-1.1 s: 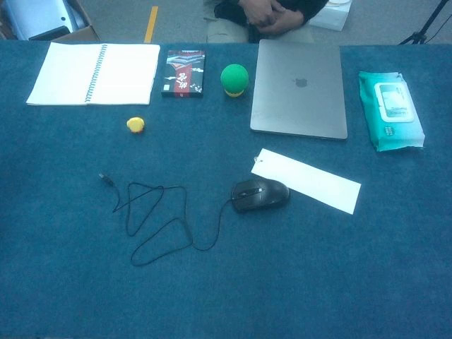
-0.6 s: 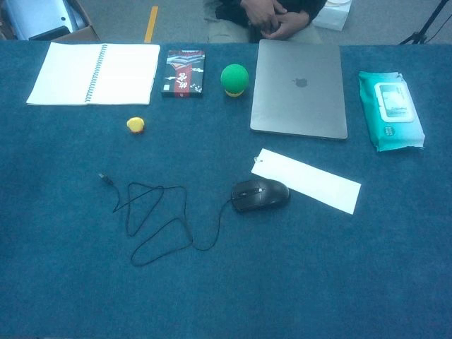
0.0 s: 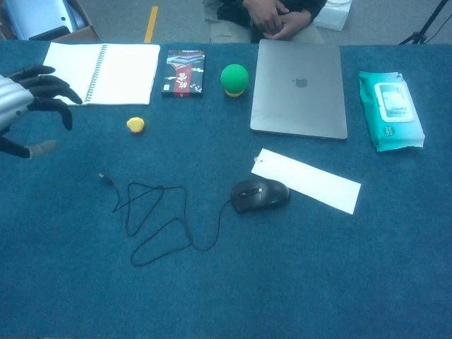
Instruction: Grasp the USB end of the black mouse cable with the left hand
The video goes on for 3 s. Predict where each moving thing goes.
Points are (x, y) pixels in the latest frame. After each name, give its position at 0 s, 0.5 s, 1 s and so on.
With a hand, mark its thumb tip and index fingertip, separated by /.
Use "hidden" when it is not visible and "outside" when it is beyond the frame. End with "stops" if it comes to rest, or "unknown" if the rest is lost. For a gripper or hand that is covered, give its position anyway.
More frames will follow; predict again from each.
USB plug of black mouse cable: (106, 179) (106, 179) (106, 179) (106, 179) (106, 179) (105, 181) (102, 169)
left robot hand: (57, 144)/(69, 129) (90, 169)/(97, 158) (99, 180)/(106, 170) (104, 184)/(110, 174) (105, 185)/(108, 177) (107, 187)/(107, 180) (106, 175)/(103, 170)

